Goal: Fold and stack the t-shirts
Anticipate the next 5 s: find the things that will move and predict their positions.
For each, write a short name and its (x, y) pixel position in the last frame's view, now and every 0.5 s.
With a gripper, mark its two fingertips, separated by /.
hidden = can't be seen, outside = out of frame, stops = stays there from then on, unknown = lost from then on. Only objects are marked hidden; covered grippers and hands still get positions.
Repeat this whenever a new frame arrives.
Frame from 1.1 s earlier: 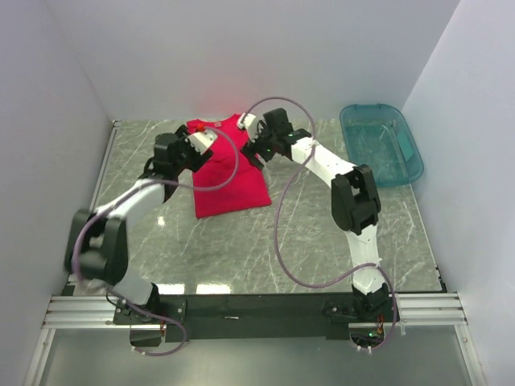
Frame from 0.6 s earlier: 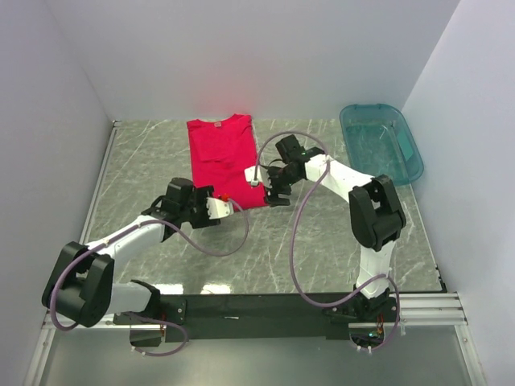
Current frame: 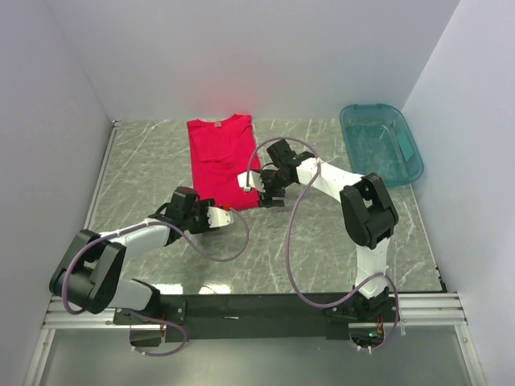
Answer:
red t-shirt: (225, 165) (225, 165) (224, 166) (235, 179) (246, 192) (254, 198) (254, 191) (255, 188) stops
robot's left gripper: (205, 208)/(207, 222) (202, 210)/(203, 213) (205, 214)/(205, 214) (221, 248)/(221, 248) (225, 252)/(225, 252) (222, 186)/(222, 186) (225, 166)/(225, 166) (223, 161)/(223, 161) (220, 155)/(224, 163) (213, 128)/(229, 137) (235, 172)/(244, 174)
robot's right gripper: (266, 207)/(261, 188) (266, 209)/(262, 192) (260, 204)/(260, 203) (280, 234)/(280, 234) (290, 245)/(290, 245) (272, 182)/(272, 182) (277, 166)/(277, 166) (275, 162)/(275, 162) (273, 161)/(277, 153) (276, 160)/(276, 160) (273, 166)/(273, 166)

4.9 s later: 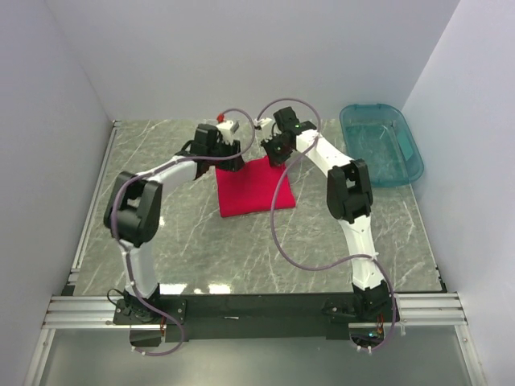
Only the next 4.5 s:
red t-shirt: (254, 187) (254, 185) (254, 185) (254, 185) (254, 184) (193, 171) (154, 160) (145, 160) stops
robot's left gripper: (236, 162)/(244, 165) (225, 161)/(234, 160) (208, 158)/(219, 156) (207, 206)/(222, 200) (225, 198)/(230, 195) (164, 178)/(164, 178) (117, 170)/(122, 167) (88, 176)/(106, 161) (153, 163)/(176, 160) (151, 184)/(176, 184)
robot's right gripper: (271, 166)/(271, 166) (283, 161)/(283, 161) (295, 161)/(297, 160) (287, 208)/(292, 197) (294, 206)/(298, 197) (295, 205)/(299, 196) (295, 208)/(298, 198) (298, 207)/(303, 196) (340, 185)/(369, 176) (371, 184)/(402, 193)

